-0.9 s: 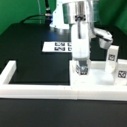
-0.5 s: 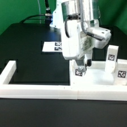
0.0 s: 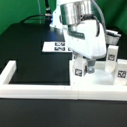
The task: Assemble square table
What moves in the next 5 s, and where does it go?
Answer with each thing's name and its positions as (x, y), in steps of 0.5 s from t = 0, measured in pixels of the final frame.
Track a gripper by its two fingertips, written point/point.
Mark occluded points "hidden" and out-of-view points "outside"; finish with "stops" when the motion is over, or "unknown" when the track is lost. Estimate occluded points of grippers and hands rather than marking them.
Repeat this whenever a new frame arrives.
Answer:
gripper: (80, 66)/(89, 72) (73, 66)/(92, 71) (75, 66)/(89, 70) (80, 66)/(82, 69) (84, 67)/(82, 71) (78, 66)/(87, 73) (71, 67)/(93, 71) (73, 69)/(86, 70) (76, 68)/(83, 70) (82, 67)/(82, 71) (83, 67)/(79, 72)

